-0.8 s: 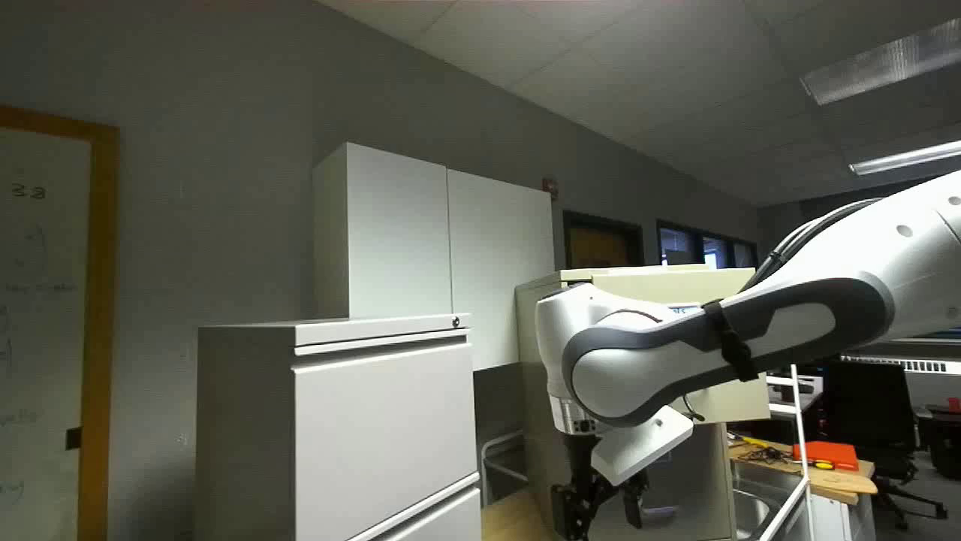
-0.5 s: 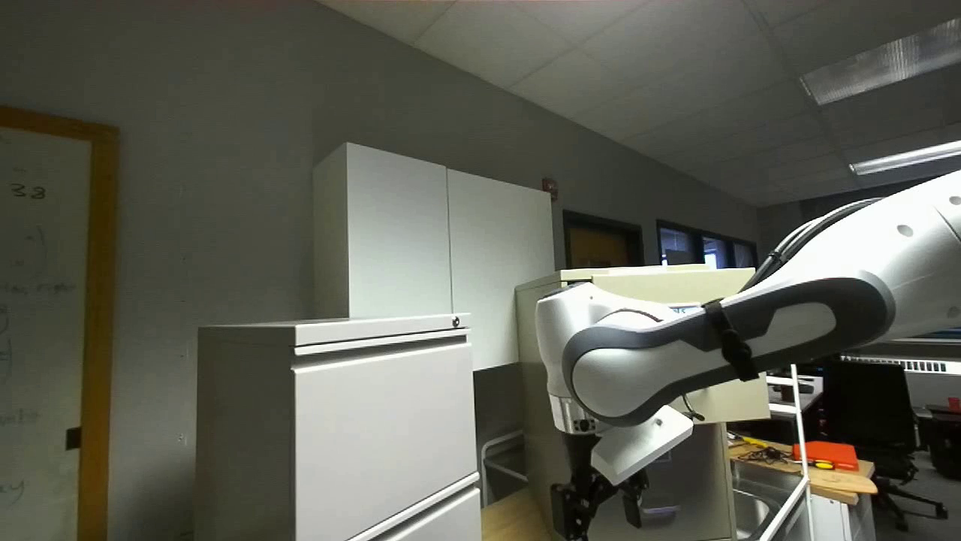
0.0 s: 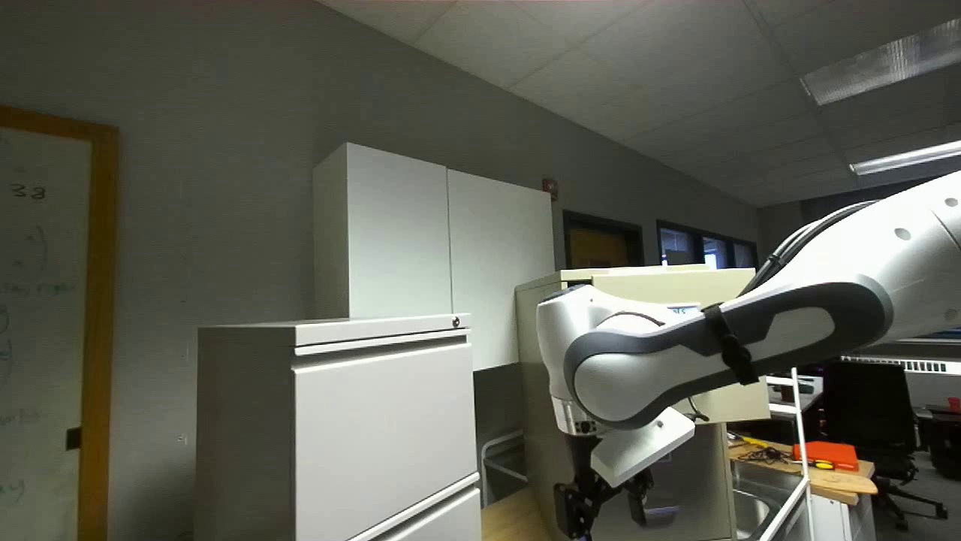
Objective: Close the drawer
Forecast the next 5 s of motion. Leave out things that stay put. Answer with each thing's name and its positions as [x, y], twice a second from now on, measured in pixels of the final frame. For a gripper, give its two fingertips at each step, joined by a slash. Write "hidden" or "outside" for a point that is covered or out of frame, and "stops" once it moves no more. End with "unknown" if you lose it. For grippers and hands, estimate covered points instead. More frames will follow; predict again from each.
beige filing cabinet drawer: [673, 349] [673, 349] [673, 349] [673, 349] [673, 349] [666, 347] [660, 344] [655, 343] [649, 341] stops
gripper: [636, 520]/outside [650, 486]/[612, 504] [654, 437]/[646, 439] [645, 379]/[645, 380] [627, 356]/[627, 357] [626, 356]/[626, 356] [617, 354]/[617, 354] [609, 352]/[608, 352] [605, 351]/[605, 351] [603, 352]/[603, 352] [597, 350]/[596, 350]

